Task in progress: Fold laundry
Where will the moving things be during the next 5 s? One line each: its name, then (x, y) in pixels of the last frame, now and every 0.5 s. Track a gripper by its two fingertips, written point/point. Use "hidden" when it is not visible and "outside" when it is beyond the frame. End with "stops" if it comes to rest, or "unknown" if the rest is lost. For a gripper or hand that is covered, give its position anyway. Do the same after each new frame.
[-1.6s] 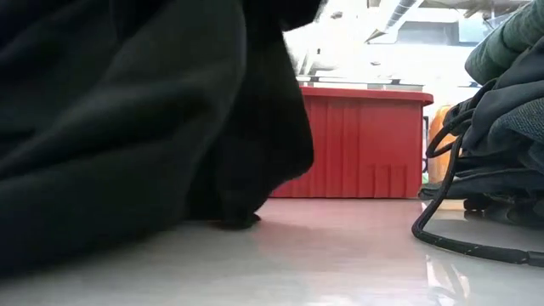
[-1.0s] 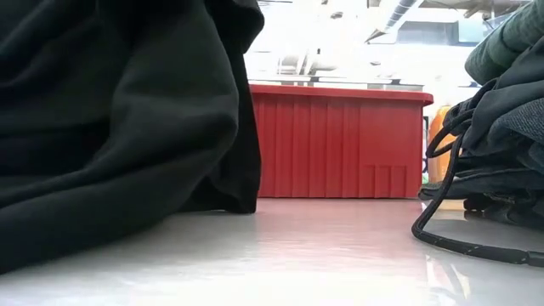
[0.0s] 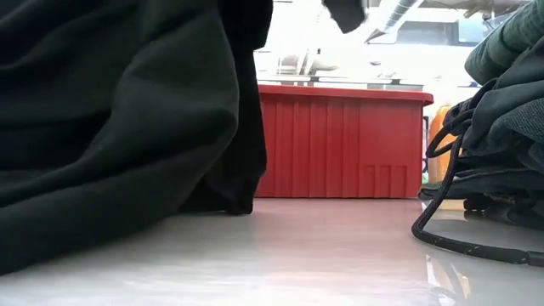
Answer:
black long-sleeved shirt: (123, 106) (168, 122) (212, 137) (224, 154) (235, 157) (241, 157) (242, 140) (293, 98) (251, 136) (246, 132) (242, 132)
left gripper: outside outside outside (47, 140)/(66, 144) (64, 167)/(85, 165) (94, 181)/(105, 180) (143, 56)/(153, 56) outside outside outside outside

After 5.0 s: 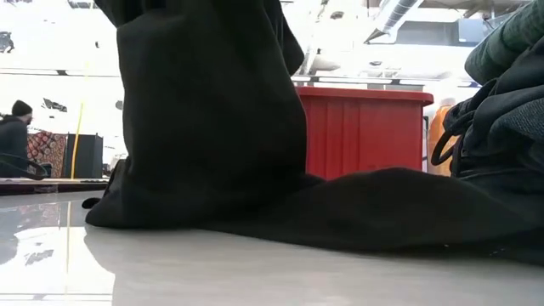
black long-sleeved shirt: (242, 132) (269, 132) (298, 135) (319, 140) stops
left gripper: outside outside (133, 46)/(142, 47) (144, 84)/(155, 81) (195, 102)/(210, 94) (226, 121)/(246, 112) (234, 122)/(250, 116) outside outside outside outside

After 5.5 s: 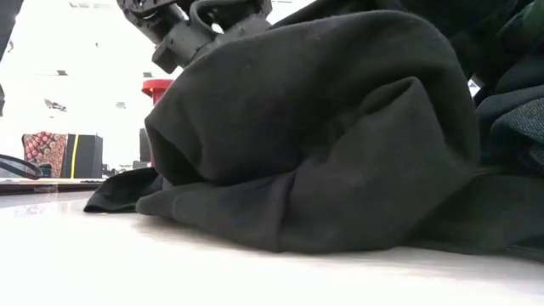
black long-sleeved shirt: (323, 139) (323, 130) (276, 136) (242, 155) (221, 166) (224, 161) (231, 150) (238, 139) (249, 122) (259, 113) (241, 133)
left gripper: (259, 119)/(268, 115) outside outside outside (11, 76)/(21, 76) (20, 72)/(30, 72) (40, 56)/(50, 56) (60, 39)/(70, 39) (72, 30)/(82, 30) outside outside
right gripper: outside outside outside outside (292, 51)/(305, 75) (217, 57)/(235, 72) (223, 51)/(238, 61) (229, 45)/(241, 49) (233, 41)/(242, 43) outside outside

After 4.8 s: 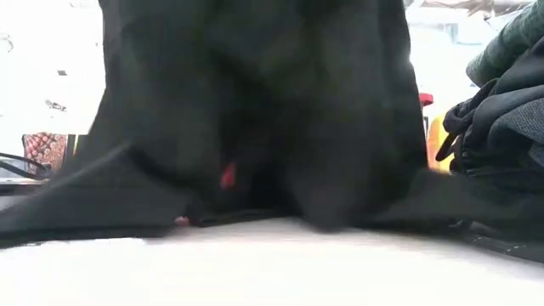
black long-sleeved shirt: (259, 123) (212, 149) (212, 152) (222, 136) (234, 115) (246, 94) (241, 108) (243, 130) (252, 158) (259, 178) (254, 178)
left gripper: outside outside outside outside outside outside outside outside outside (0, 153)/(0, 153) (0, 115)/(0, 115)
right gripper: outside outside (375, 108)/(388, 103) (371, 81)/(384, 77) (366, 47)/(378, 45) (361, 13)/(371, 13) (353, 16)/(362, 18) (358, 44)/(368, 46) (377, 95)/(389, 93) (386, 149)/(402, 146) (376, 159)/(390, 159)

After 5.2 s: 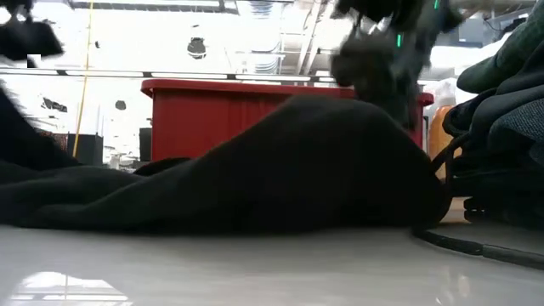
black long-sleeved shirt: (251, 178) (196, 102) (203, 111) (204, 127) (187, 159) (187, 168) (210, 178) (217, 183) (204, 170) (183, 138) (178, 132)
folded green garment: (512, 55) (512, 55) (512, 55) (512, 55) (512, 55) (512, 55) (523, 52) (522, 52) (516, 54) stops
left gripper: (0, 89)/(0, 89) outside outside outside (52, 23)/(61, 23) (9, 32)/(17, 34) outside outside outside outside outside
right gripper: (374, 149)/(384, 149) outside outside (478, 84)/(488, 84) (470, 97)/(480, 97) (482, 105)/(492, 105) outside outside (483, 113)/(494, 118) (394, 100)/(407, 115) (364, 155)/(387, 162)

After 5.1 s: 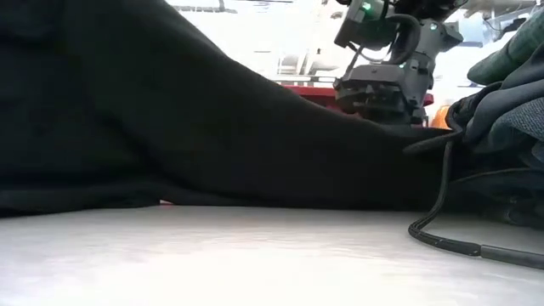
black long-sleeved shirt: (178, 132) (174, 132) (185, 128) (178, 137) (166, 149) (166, 162) (166, 162) (200, 136) (212, 128) (212, 132) (234, 89)
right gripper: (361, 170)/(387, 174) (408, 183)/(421, 183) (399, 137)/(410, 137) (399, 127)/(409, 130) (400, 126)/(410, 133) (415, 140)/(438, 143) (410, 166)/(422, 167) (434, 106)/(444, 108) (450, 92)/(461, 94) (465, 81)/(475, 82) outside

